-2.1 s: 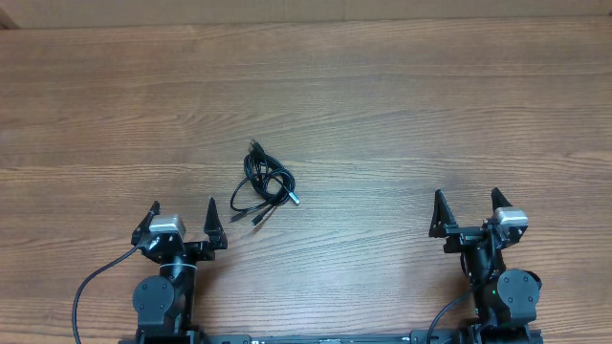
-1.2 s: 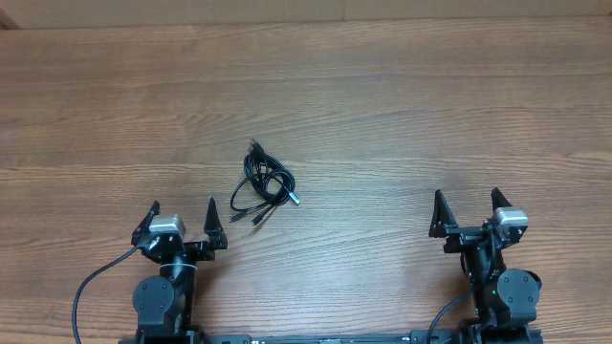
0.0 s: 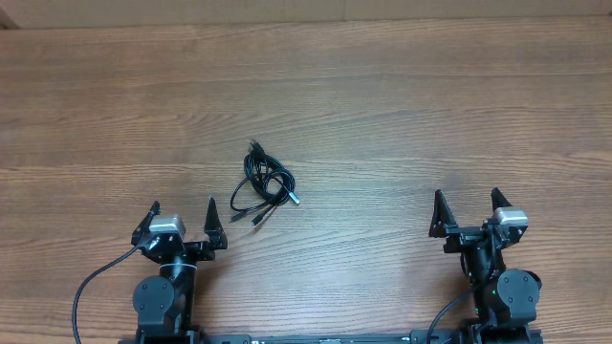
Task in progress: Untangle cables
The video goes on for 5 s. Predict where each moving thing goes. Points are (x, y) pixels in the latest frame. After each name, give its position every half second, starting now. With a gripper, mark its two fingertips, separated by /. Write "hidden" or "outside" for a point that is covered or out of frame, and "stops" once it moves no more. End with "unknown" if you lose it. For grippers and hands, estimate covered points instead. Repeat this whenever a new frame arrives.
robot's left gripper: (161, 203)/(211, 200) (161, 203)/(211, 200) (161, 203)/(211, 200) (161, 203)/(211, 200) (161, 203)/(211, 200) (161, 203)/(211, 200) (162, 203)/(212, 200) (163, 203)/(213, 200) (164, 213)/(213, 209) (159, 188)/(212, 186) (190, 165)/(239, 168)

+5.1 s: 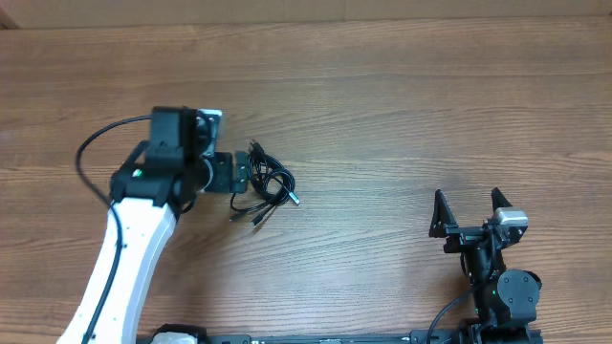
robot's left gripper: (200, 164)/(248, 168) (218, 177)/(262, 177) (234, 183)/(261, 179) (239, 174)/(259, 170) (239, 173)/(259, 169) (241, 169)/(259, 165) (244, 172)/(256, 169) (249, 170)/(252, 169) stops

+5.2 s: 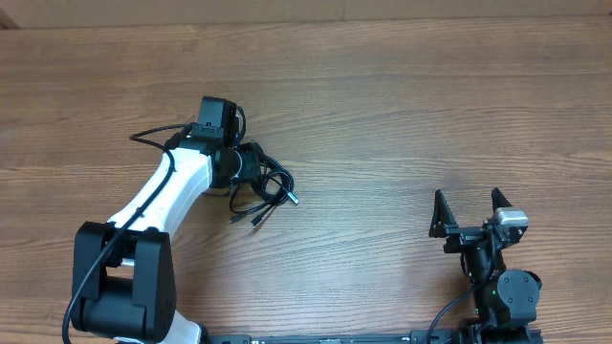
black cable bundle: (266, 184) (290, 186) (304, 193) (317, 201) (317, 202) (319, 205) (321, 208) (323, 204) (335, 221) (347, 227) (357, 226)
robot's left gripper: (250, 171)/(250, 171) (275, 165)/(276, 166) (303, 176)/(303, 176) (306, 183)/(306, 183) (306, 184)/(306, 184) (315, 190)/(315, 191) (314, 191)/(314, 191) (315, 187)/(315, 187) (327, 202)/(327, 202) (341, 211)/(341, 212) (352, 215)/(352, 215)
robot's right gripper: (439, 193)/(490, 190) (439, 193)/(490, 190) (439, 193)/(490, 190) (439, 193)/(490, 190) (439, 193)/(490, 190) (438, 193)/(488, 190) (424, 197)/(466, 189) (411, 205)/(450, 189) (385, 211)/(415, 181) (377, 245)/(392, 201) (377, 246)/(391, 202)

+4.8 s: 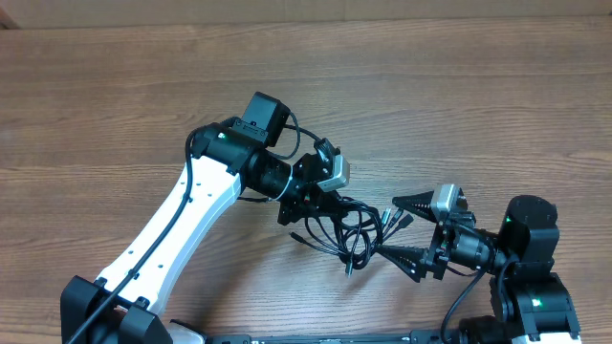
black cable bundle: (354, 231) (362, 218) (372, 175) (378, 167) (383, 160) (387, 153) (387, 158) (391, 164) (392, 163) (390, 162) (379, 167)
robot's left gripper: (347, 213)/(347, 213) (355, 200)/(355, 200) (360, 157)/(360, 157) (359, 155)/(359, 155) (367, 152)/(367, 152) (380, 143)/(380, 144) (383, 157)/(383, 157) (393, 170)/(393, 170) (394, 173)/(394, 173) (376, 159)/(376, 159) (354, 154)/(354, 154)
robot's right gripper: (377, 246)/(391, 203) (376, 246)/(394, 196) (380, 221)/(407, 182) (405, 181)/(442, 175) (403, 178)/(440, 176) (402, 176)/(437, 178) (401, 172)/(435, 176) (401, 171)/(435, 175) (403, 173)/(437, 180) (415, 175)/(452, 187) (404, 169)/(440, 173)

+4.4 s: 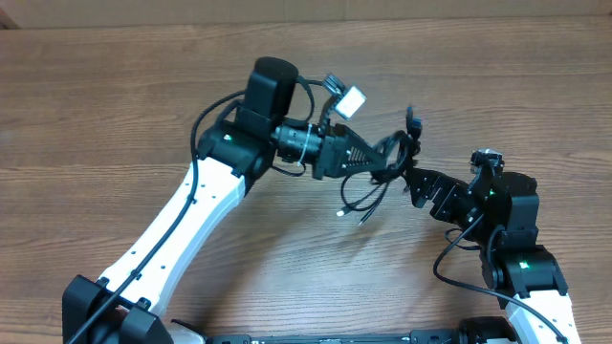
black cable bundle: (392, 161) (381, 166) (370, 170) (359, 175) (373, 159) (388, 143) (406, 127) (416, 126) (423, 124) stops
robot's left gripper: (383, 163)/(383, 163) (355, 151)/(355, 151) (354, 157)/(354, 157) (354, 156)/(354, 156) (340, 151)/(340, 151) (363, 118)/(363, 118) (406, 110)/(407, 110) (419, 112)/(419, 112) (426, 112)/(427, 112) stops
robot's right gripper: (411, 174)/(448, 185) (412, 169)/(450, 180) (379, 193)/(407, 171) (373, 213)/(392, 178) (375, 200)/(398, 171) (385, 170)/(406, 164) (389, 164)/(409, 167) (394, 157)/(410, 173) stops

